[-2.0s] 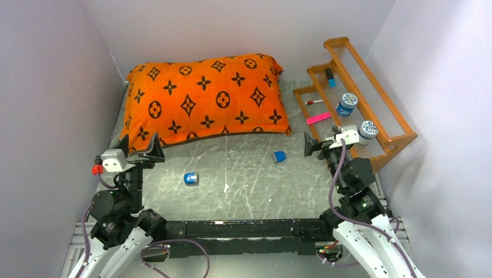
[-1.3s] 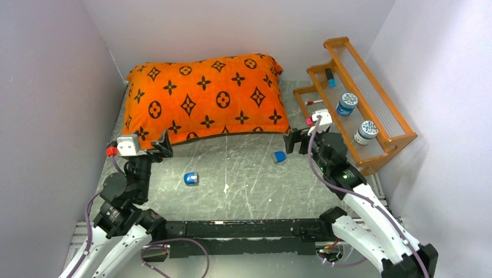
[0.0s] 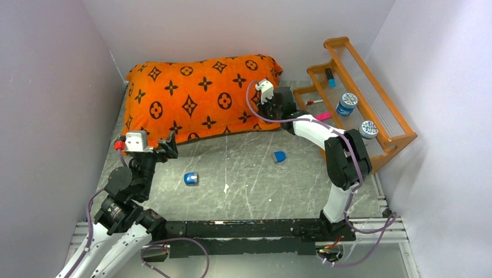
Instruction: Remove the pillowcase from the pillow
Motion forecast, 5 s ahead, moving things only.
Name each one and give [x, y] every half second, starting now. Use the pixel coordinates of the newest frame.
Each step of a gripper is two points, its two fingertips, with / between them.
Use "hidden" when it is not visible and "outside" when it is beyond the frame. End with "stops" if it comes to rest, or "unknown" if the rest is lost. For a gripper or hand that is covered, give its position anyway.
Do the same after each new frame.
small blue can: [191, 179] [191, 179] [191, 179] [191, 179] [191, 179] [199, 174] [221, 159] [232, 152] [234, 152] [234, 152] hidden
robot's left gripper: [148, 129]/[174, 130] [149, 128]/[176, 130] [150, 129]/[176, 130] [147, 131]/[173, 130] [130, 135]/[156, 128] [129, 135]/[156, 128] [133, 133]/[159, 128] [138, 132]/[164, 128] stops
robot's right gripper: [258, 113]/[259, 112] [253, 112]/[254, 111] [240, 133]/[252, 122] [213, 159]/[229, 142] [183, 194]/[195, 174] [177, 186]/[192, 168] [208, 170]/[227, 161] [241, 163]/[261, 156] [197, 166]/[216, 154] [191, 161]/[210, 152] [229, 150]/[249, 148]

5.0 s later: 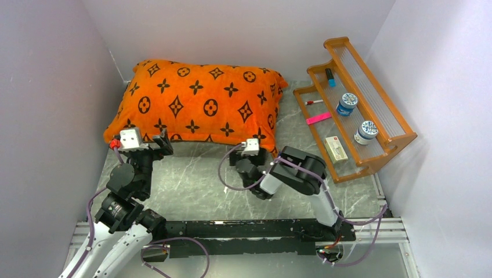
orange patterned pillow in pillowcase: [198, 104] [198, 104] [199, 103] [199, 102] [200, 101] [200, 101] [199, 101] [199, 101] [199, 102] [197, 106] [195, 118]
robot's right gripper: [234, 150]/[254, 149] [275, 147]/[294, 154] [246, 153]/[266, 150] [213, 156]/[231, 146] [243, 141]/[262, 139] [270, 140]/[290, 144] [272, 134]/[293, 134] [259, 125]/[280, 117] [245, 129]/[261, 121] [240, 136]/[241, 136] [220, 162]/[220, 161]

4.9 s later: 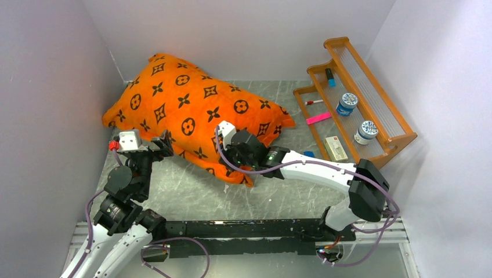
orange patterned pillow in pillowcase: [195, 117] [196, 124] [195, 126] [196, 127] [198, 128] [202, 131] [205, 135] stops
robot's left gripper: [141, 131]/[167, 129] [143, 131]/[169, 129] [144, 131]/[170, 129] [145, 131]/[171, 129] [149, 130]/[175, 130] [149, 130]/[175, 130] [155, 131]/[181, 131] [159, 132]/[184, 132] [162, 131]/[187, 132] [171, 133]/[194, 136] [175, 130]/[198, 129]
robot's right gripper: [220, 161]/[220, 160] [206, 187]/[215, 176] [226, 137]/[244, 123] [255, 109]/[273, 104] [254, 123]/[254, 122] [246, 144]/[246, 144] [244, 159]/[252, 152] [250, 140]/[263, 129] [239, 121]/[252, 117] [227, 127]/[231, 126] [227, 121]/[228, 121]

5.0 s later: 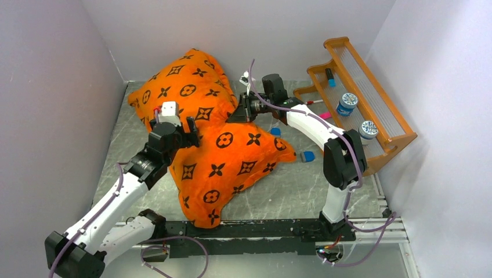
orange patterned pillow in pillowcase: [208, 136] [208, 136] [210, 133] [232, 118] [248, 115] [231, 128] [206, 153] [191, 170] [188, 174] [188, 174] [190, 169]
robot's left gripper: [174, 130]/[197, 129] [157, 128]/[177, 118] [173, 130]/[188, 118] [201, 121]/[214, 111] [221, 121]/[233, 113] [186, 141]/[205, 134] [166, 131]/[186, 123] [156, 142]/[177, 134] [145, 126]/[171, 121] [153, 126]/[179, 125] [149, 129]/[175, 128]
robot's right gripper: [228, 121]/[228, 121] [231, 121]/[232, 121] [231, 114]/[231, 113] [237, 94]/[237, 94] [234, 98]/[235, 97] [210, 145]/[210, 145] [191, 167]/[192, 161] [204, 174]/[208, 151] [218, 186]/[227, 165] [217, 185]/[223, 173] [222, 169]/[222, 169]

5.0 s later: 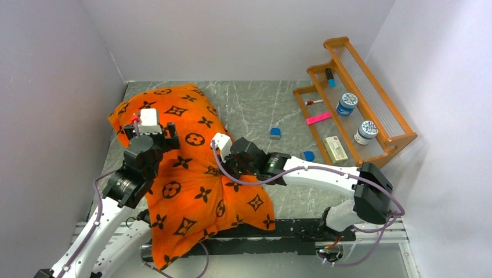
orange patterned pillow in pillowcase: [190, 170] [194, 154] [198, 148] [200, 147] [199, 150] [199, 153] [199, 154] [200, 153] [200, 153] [201, 151] [204, 146]
robot's left gripper: [149, 129]/[175, 128] [145, 129]/[171, 127] [145, 129]/[171, 127] [145, 129]/[171, 127] [146, 129]/[172, 127] [148, 129]/[174, 128] [157, 127]/[182, 127] [146, 104]/[171, 101] [143, 103]/[164, 99] [164, 109]/[172, 108] [170, 109]/[170, 109]
robot's right gripper: [221, 170]/[221, 170] [238, 142]/[238, 142] [252, 122]/[252, 122] [248, 132]/[258, 126] [246, 148]/[268, 137] [241, 170]/[260, 162] [248, 170]/[251, 169] [250, 169]/[250, 169] [249, 170]/[249, 170] [251, 167]/[252, 166] [255, 150]/[255, 150]

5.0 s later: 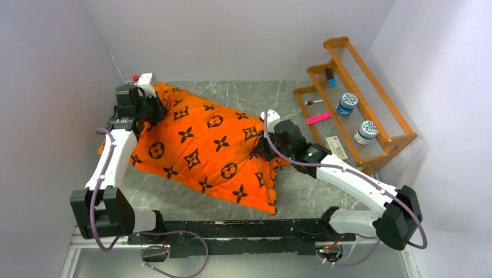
robot's left gripper: [170, 111]/[170, 111] [174, 126]/[174, 126] [185, 141]/[185, 141] [204, 158]/[204, 158] [192, 145]/[203, 151] [170, 123]/[192, 128] [170, 113]/[191, 114] [181, 123]/[196, 122] [190, 129]/[195, 129] [191, 129]/[191, 129] [190, 127]/[190, 127]
robot's right gripper: [255, 148]/[255, 148] [260, 122]/[261, 122] [247, 92]/[247, 92] [224, 80]/[224, 80] [210, 96]/[222, 88] [232, 114]/[250, 105] [240, 130]/[257, 128] [233, 133]/[246, 135] [228, 134]/[231, 134] [225, 127]/[226, 127] [216, 106]/[216, 106]

